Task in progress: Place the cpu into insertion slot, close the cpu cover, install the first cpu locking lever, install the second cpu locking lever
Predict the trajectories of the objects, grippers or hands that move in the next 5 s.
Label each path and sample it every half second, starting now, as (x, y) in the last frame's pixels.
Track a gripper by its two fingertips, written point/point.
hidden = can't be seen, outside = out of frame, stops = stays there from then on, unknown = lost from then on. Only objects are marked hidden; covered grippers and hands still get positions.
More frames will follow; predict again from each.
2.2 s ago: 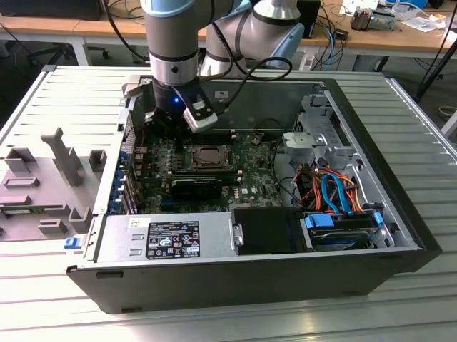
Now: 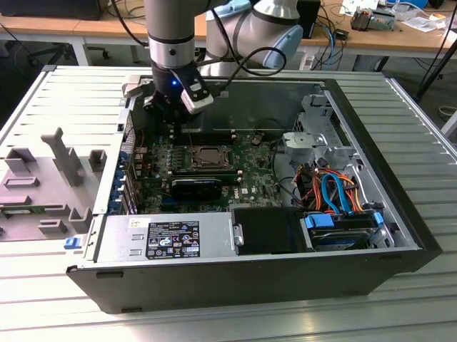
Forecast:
metal cpu locking lever: (189, 135) (194, 136) (198, 137) (202, 138) stops
gripper: (179, 136)/(178, 136) (180, 135)/(179, 135) (185, 135)/(184, 135) (190, 134)/(189, 134) stops

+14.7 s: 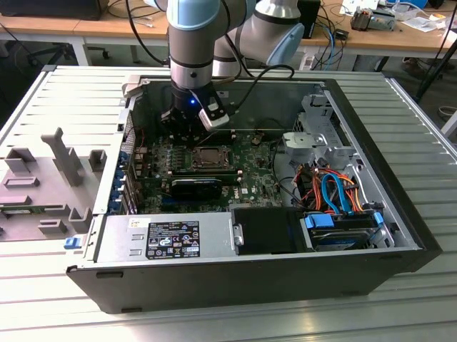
gripper: (191, 147)/(191, 147) (191, 148)/(191, 148) (191, 148)/(191, 148) (191, 148)/(191, 148) (191, 148)/(191, 148) (191, 147)/(191, 147) (191, 145)/(191, 146) (192, 146)/(191, 146) (197, 146)/(197, 146) (203, 146)/(203, 146) (206, 146)/(206, 146)

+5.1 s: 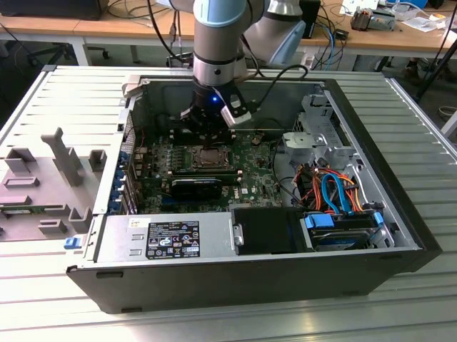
gripper: (207, 146)/(207, 146) (213, 146)/(213, 146) (218, 146)/(217, 146) (218, 147)/(218, 147) stops

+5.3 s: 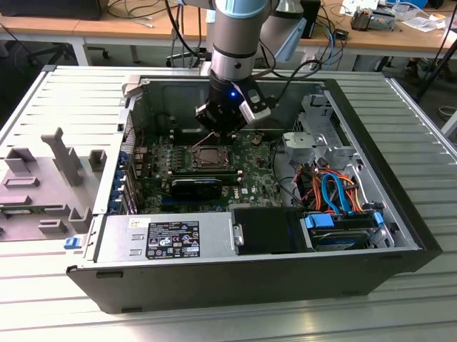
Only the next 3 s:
gripper: (221, 144)/(221, 144) (222, 143)/(221, 143) (221, 145)/(220, 145) (214, 148)/(213, 148) (204, 147)/(204, 148) (201, 146)/(201, 146) (201, 144)/(200, 144)

